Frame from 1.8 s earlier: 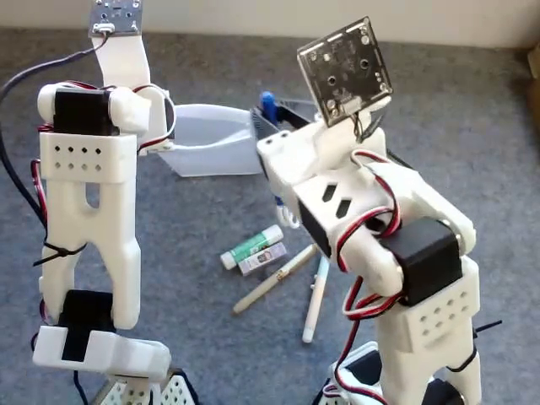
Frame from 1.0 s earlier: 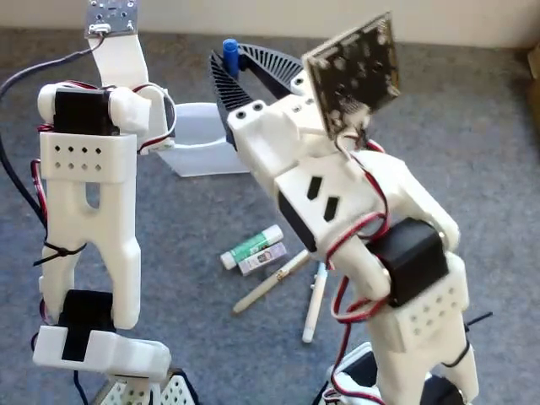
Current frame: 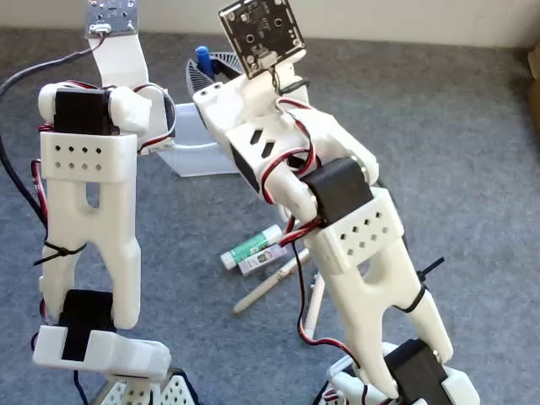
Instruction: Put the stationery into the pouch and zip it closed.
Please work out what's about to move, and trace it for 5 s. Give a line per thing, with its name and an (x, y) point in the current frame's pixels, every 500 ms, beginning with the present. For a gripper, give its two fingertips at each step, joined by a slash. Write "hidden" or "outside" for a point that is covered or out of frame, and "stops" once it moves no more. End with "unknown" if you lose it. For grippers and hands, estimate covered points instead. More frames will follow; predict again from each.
right gripper: (190, 62)/(211, 56) (196, 73)/(222, 65) (202, 84)/(234, 75) (209, 98)/(244, 87) (237, 123)/(270, 111) (293, 153)/(325, 144) (323, 182)/(357, 178) (324, 209)/(355, 208) (321, 227)/(350, 227) (318, 238)/(345, 240) (319, 244)/(344, 246)

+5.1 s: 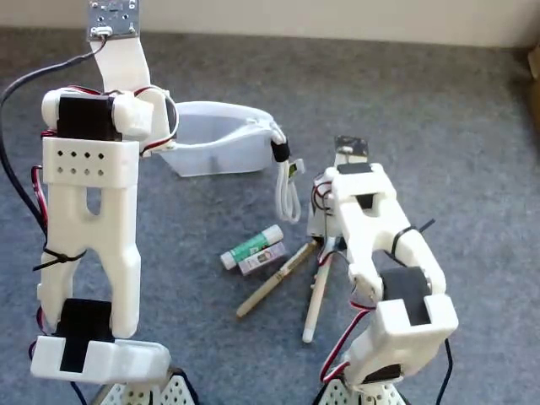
pastel blue and pink pen: (319, 287) (320, 294) (322, 301) (323, 297) (322, 279) (310, 261) (283, 244) (256, 204) (232, 135) (231, 98) (238, 110)
right gripper: (319, 245)/(344, 246) (321, 249)/(342, 250) (323, 253)/(340, 254) (326, 248)/(340, 249) (326, 229)/(340, 231) (311, 211)/(327, 212) (282, 191)/(299, 190) (258, 152)/(277, 150) (243, 91)/(265, 88) (233, 68)/(254, 61) (224, 82)/(243, 73)

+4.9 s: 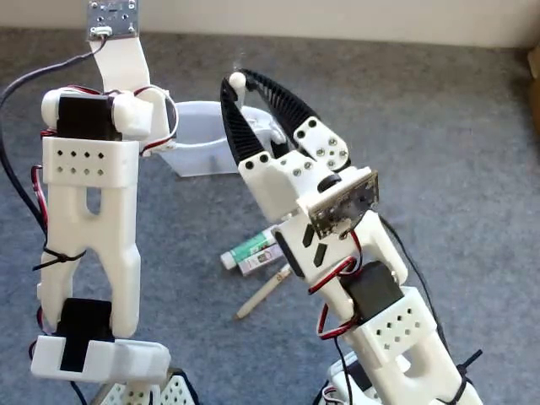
right gripper: (225, 80)/(244, 73) (219, 89)/(238, 76) (212, 98)/(232, 80) (214, 109)/(234, 90) (227, 125)/(248, 109) (266, 158)/(291, 146) (280, 206)/(303, 195) (290, 235)/(315, 226) (296, 242)/(323, 239) (296, 243)/(324, 245) (295, 245)/(321, 249)

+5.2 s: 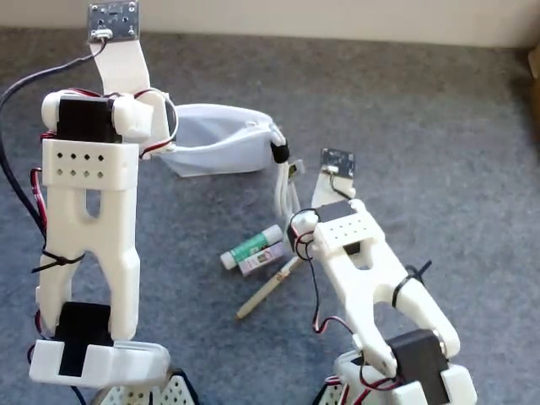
beige pen: (278, 278) (280, 278) (286, 282) (294, 282) (296, 272) (296, 258) (293, 245) (275, 223) (257, 183) (239, 143) (226, 108)
right gripper: (294, 246)/(321, 251) (299, 246)/(321, 254) (306, 246)/(321, 254) (306, 235)/(319, 241) (307, 223)/(320, 227) (310, 207)/(324, 209) (304, 197)/(320, 196) (281, 179)/(298, 178) (269, 144)/(288, 142) (257, 109)/(279, 105) (245, 79)/(269, 74)

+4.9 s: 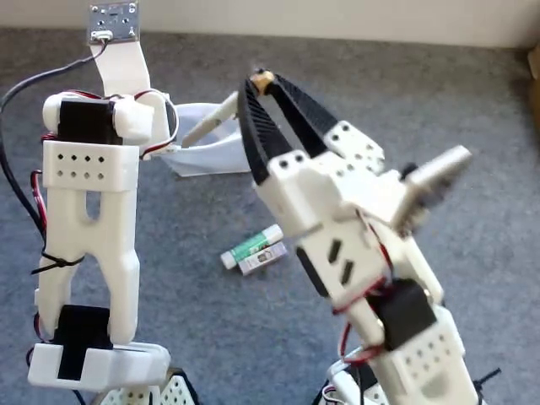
beige pen: (224, 111) (232, 100) (230, 111) (223, 132) hidden hidden hidden hidden hidden hidden hidden
right gripper: (247, 81)/(272, 76) (238, 71)/(258, 65) (220, 88)/(236, 80) (200, 117)/(215, 104) (203, 118)/(223, 96) (215, 139)/(237, 113) (232, 171)/(253, 147) (243, 203)/(264, 184) (250, 225)/(273, 212) (251, 231)/(278, 224) (252, 238)/(283, 236)

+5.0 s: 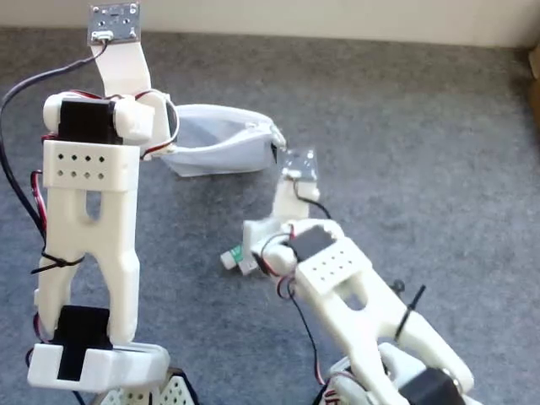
green glue stick: (251, 247) (251, 247) (251, 246) (254, 246) (259, 246) (265, 246) (268, 242) (266, 231) (263, 211) (260, 184) (256, 157)
right gripper: (252, 238)/(283, 236) (252, 235)/(277, 236) (251, 231)/(272, 236) (252, 230)/(270, 236) (255, 230)/(274, 235) (258, 231)/(278, 234) (259, 227)/(280, 228) (258, 217)/(281, 215) (255, 199)/(281, 195) (251, 177)/(280, 170) (246, 154)/(280, 146)

